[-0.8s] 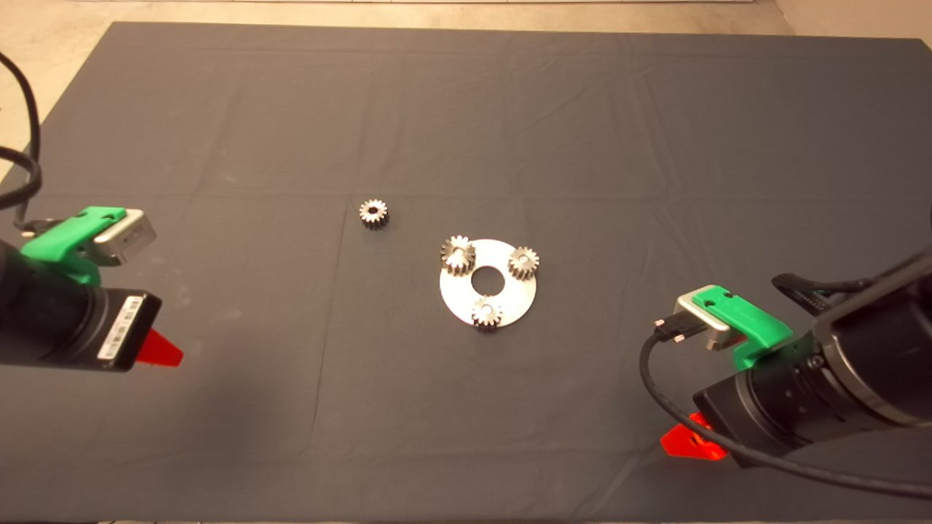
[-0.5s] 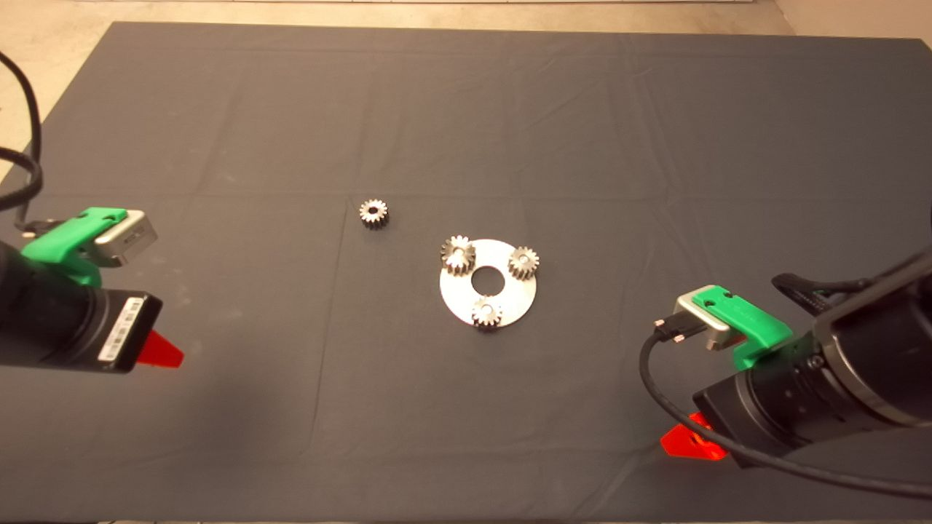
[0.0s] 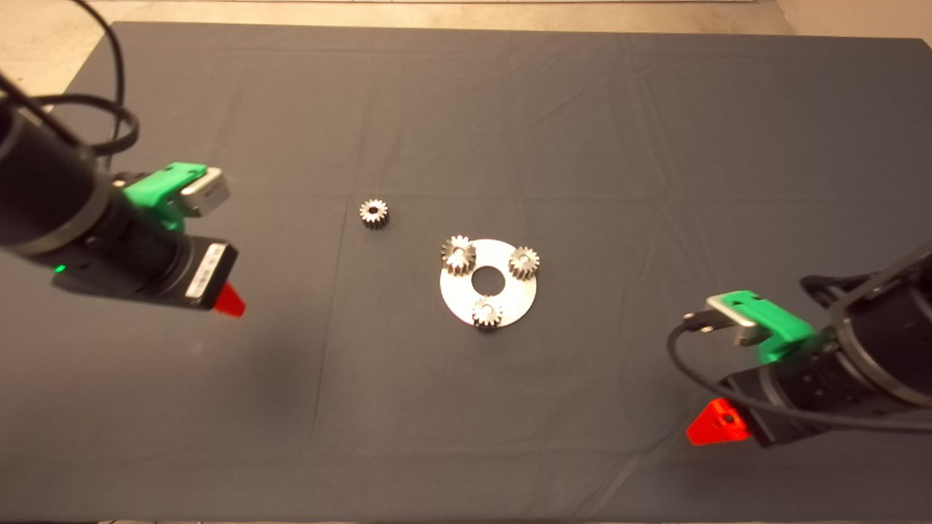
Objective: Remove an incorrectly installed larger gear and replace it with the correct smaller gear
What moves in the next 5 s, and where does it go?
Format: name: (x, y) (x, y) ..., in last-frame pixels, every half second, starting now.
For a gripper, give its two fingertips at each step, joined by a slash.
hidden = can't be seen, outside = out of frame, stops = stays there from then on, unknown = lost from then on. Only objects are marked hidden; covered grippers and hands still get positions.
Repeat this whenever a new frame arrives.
robot's left gripper: (195, 314)/(231, 317) (293, 230)/(325, 233) (406, 212)/(436, 216) (429, 206)/(462, 207) (420, 207)/(460, 201) (429, 234)/(473, 227) (432, 240)/(481, 232) (434, 247)/(483, 240) (434, 257)/(480, 251) (438, 254)/(484, 247) (446, 268)/(491, 260)
robot's right gripper: (693, 444)/(765, 422) (754, 428)/(833, 423) (809, 429)/(889, 425) (815, 424)/(893, 419) (818, 427)/(896, 421) (819, 439)/(896, 429) (815, 439)/(891, 428) stops

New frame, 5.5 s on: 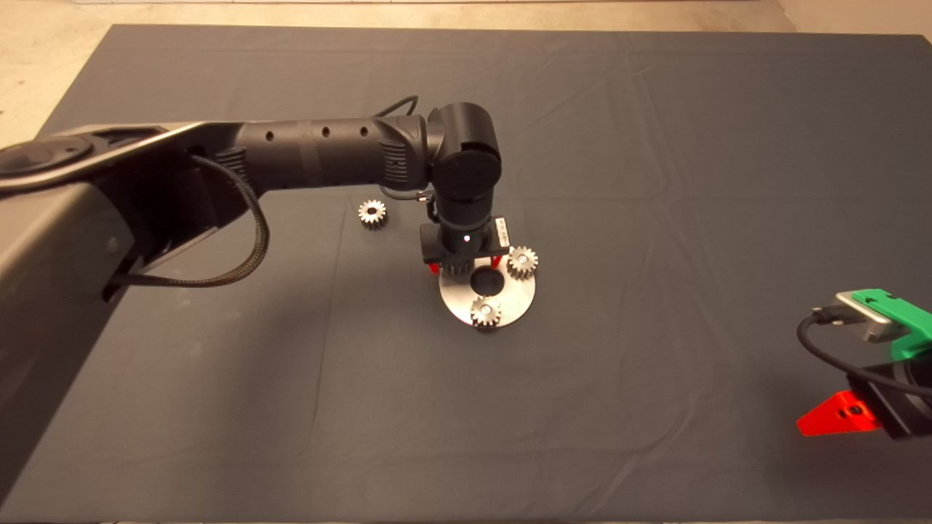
small metal gear: (523, 263) (523, 263) (523, 263) (523, 263) (523, 263) (523, 263) (523, 263) (523, 263) (523, 263) (519, 261) (506, 253)
robot's left gripper: (447, 272)/(492, 265) (441, 256)/(487, 249) (443, 255)/(486, 249) (445, 255)/(483, 250) (445, 255)/(483, 250) (445, 260)/(476, 256) (447, 260)/(475, 256) (448, 259)/(473, 256) (450, 259)/(472, 256) (451, 258)/(469, 257) (431, 254)/(448, 252)

